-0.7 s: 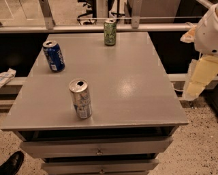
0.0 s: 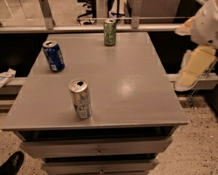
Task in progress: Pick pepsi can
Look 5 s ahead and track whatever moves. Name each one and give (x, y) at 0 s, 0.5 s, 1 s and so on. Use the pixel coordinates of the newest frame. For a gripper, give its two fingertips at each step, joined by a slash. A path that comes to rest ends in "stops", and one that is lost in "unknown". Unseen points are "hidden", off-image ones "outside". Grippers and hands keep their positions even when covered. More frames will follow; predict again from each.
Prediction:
robot gripper: (178, 87)/(176, 31) (146, 76)/(148, 28) (123, 71)/(129, 27) (108, 68)/(115, 25) (96, 62)/(103, 21) (81, 61)/(90, 23) (65, 60)/(76, 25) (53, 61)/(65, 28) (47, 65)/(60, 35) (44, 64)/(57, 37) (46, 58)/(56, 39)

